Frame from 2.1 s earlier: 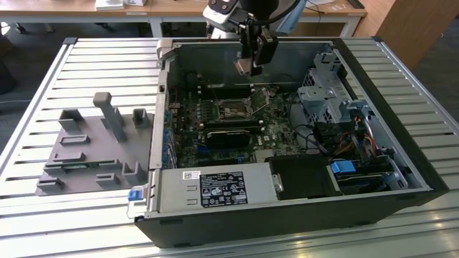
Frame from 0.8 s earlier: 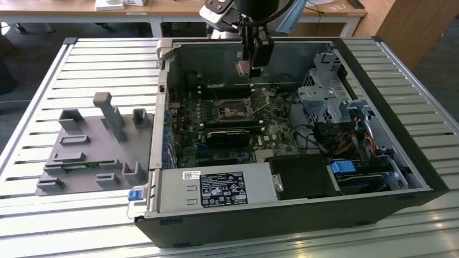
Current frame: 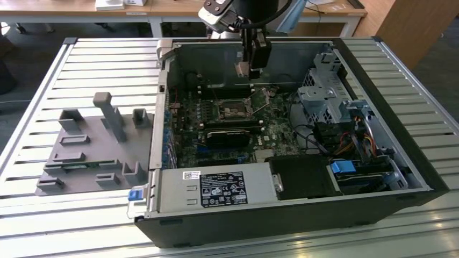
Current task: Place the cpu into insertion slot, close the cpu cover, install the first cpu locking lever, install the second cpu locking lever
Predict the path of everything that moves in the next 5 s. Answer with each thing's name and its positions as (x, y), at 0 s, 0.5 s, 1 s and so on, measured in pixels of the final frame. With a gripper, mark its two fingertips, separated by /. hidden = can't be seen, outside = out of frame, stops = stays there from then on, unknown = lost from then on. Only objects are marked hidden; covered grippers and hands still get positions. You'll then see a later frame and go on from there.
square silver CPU: (245, 69) (245, 70) (245, 72) (245, 74) (245, 75) (245, 77) (245, 78) (245, 79) (244, 81) stops
gripper: (253, 83)/(248, 69) (252, 84)/(248, 70) (252, 85)/(248, 71) (252, 87)/(247, 73) (252, 89)/(247, 75) (251, 90)/(247, 76) (251, 92)/(247, 78) (251, 93)/(247, 79) (251, 94)/(246, 81) stops

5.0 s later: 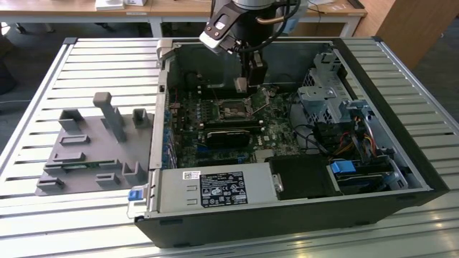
square silver CPU: (244, 85) (244, 86) (243, 88) (243, 89) (242, 90) (242, 91) (242, 93) (242, 94) stops
gripper: (251, 97)/(246, 84) (250, 99)/(246, 85) (250, 100)/(246, 87) (250, 102)/(246, 88) (250, 103)/(245, 90) (250, 105)/(245, 91) (249, 106)/(245, 93) stops

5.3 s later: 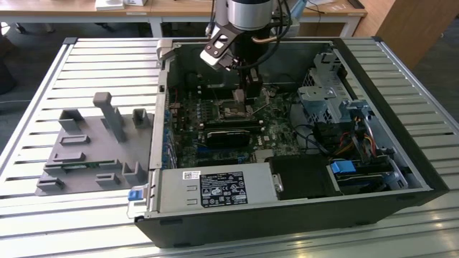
square silver CPU: (242, 96) (240, 97) (239, 97) (237, 97) (236, 97) (235, 98) (234, 99) (234, 101) stops
gripper: (248, 108)/(244, 95) (247, 109)/(243, 96) (244, 110)/(241, 97) (243, 110)/(240, 97) (242, 110)/(238, 97) (240, 110)/(237, 97) (240, 111)/(236, 99) (239, 113)/(236, 100) stops

